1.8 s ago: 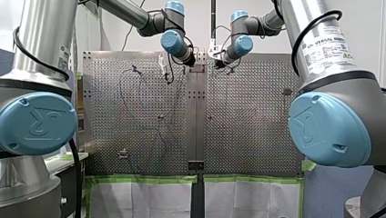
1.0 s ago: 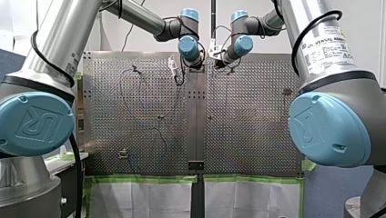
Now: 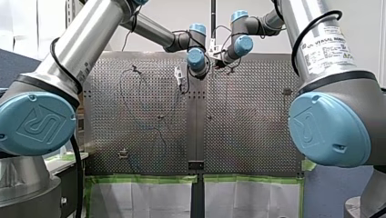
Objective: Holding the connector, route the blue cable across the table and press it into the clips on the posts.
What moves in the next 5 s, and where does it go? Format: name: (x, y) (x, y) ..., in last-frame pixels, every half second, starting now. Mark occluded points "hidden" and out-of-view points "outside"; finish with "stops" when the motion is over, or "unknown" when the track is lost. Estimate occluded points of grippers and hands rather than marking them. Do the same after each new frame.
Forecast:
blue cable: (154, 108) (154, 108) (154, 108) (154, 109) (156, 110) (158, 111) (159, 112) (161, 112) (162, 112) stops
robot's left gripper: (202, 73) (200, 73) (198, 77) (198, 79) (203, 97) (203, 115) (201, 124) (205, 128) (205, 120) (202, 116) (200, 114)
robot's right gripper: (217, 64) (217, 65) (216, 70) (218, 78) (219, 87) (222, 98) (225, 119) (229, 120) (232, 118) (236, 117) (241, 114)

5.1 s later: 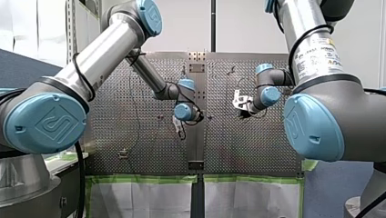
robot's left gripper: (201, 115) (200, 116) (198, 113) (197, 115) (199, 109) (207, 105) (222, 109) (224, 118) (226, 120) (229, 112) (228, 123)
robot's right gripper: (241, 114) (244, 115) (249, 110) stops

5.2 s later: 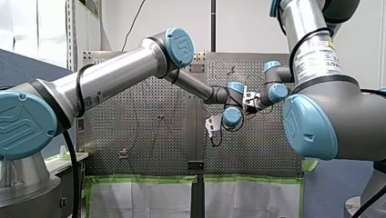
blue cable: (168, 111) (169, 111) (170, 109) (171, 106) (172, 105) stops
robot's left gripper: (230, 123) (228, 118) (231, 104) (232, 81) (227, 70) (223, 70) (222, 77) (223, 78) (223, 80) (226, 76) (225, 67)
robot's right gripper: (247, 110) (247, 110) (249, 97) (247, 79) (247, 63) (247, 66) (250, 69) (254, 69) stops

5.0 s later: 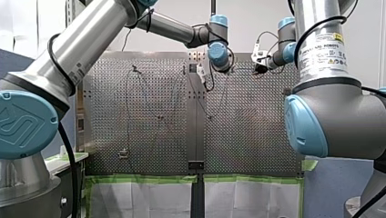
robot's left gripper: (225, 67) (222, 54) (225, 40) (223, 49) (216, 61) (204, 72) (194, 81) (196, 89) (191, 96) (186, 102) (180, 109)

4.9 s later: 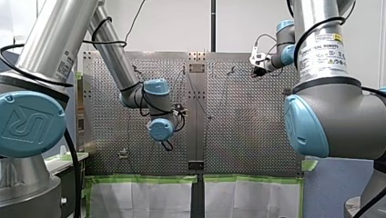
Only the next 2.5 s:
robot's left gripper: (181, 108) (174, 113) (171, 115) stops

